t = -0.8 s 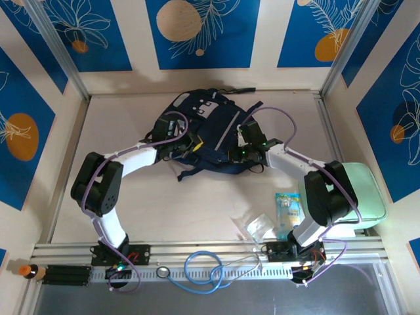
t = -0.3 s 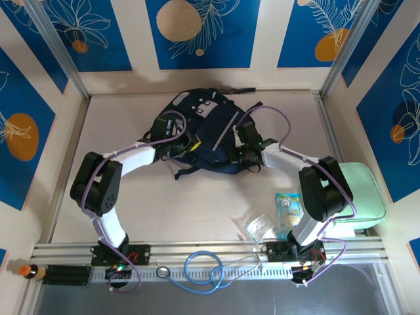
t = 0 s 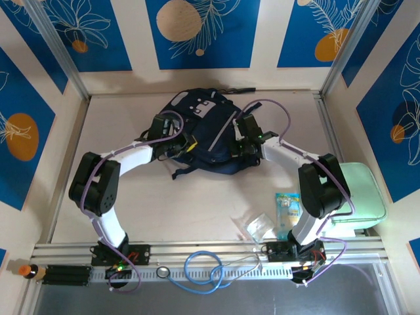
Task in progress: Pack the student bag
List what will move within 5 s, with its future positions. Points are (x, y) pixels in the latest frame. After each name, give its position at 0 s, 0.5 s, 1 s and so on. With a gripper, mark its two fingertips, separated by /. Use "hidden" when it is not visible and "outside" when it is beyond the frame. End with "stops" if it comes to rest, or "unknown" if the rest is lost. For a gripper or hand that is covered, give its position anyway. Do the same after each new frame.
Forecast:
navy blue backpack: (202, 131) (186, 133) (181, 138) (183, 136) stops
robot's left gripper: (194, 144)/(195, 143) (163, 159)/(170, 149) (163, 160)/(167, 154) (166, 156)/(166, 156) (165, 156)/(165, 155) (165, 156)/(165, 156) (165, 159)/(165, 159) (131, 153)/(153, 144) (108, 160)/(132, 153) (119, 154)/(142, 153) (120, 152)/(143, 151)
robot's right gripper: (234, 148)/(234, 148) (193, 155)/(193, 155) (178, 161)/(179, 161) (189, 161)/(189, 161) (218, 150)/(218, 150) (221, 143)/(221, 143) (220, 137)/(223, 135) (241, 126)/(259, 125) (270, 149)/(293, 152) (271, 148)/(293, 149) (266, 148)/(287, 148)

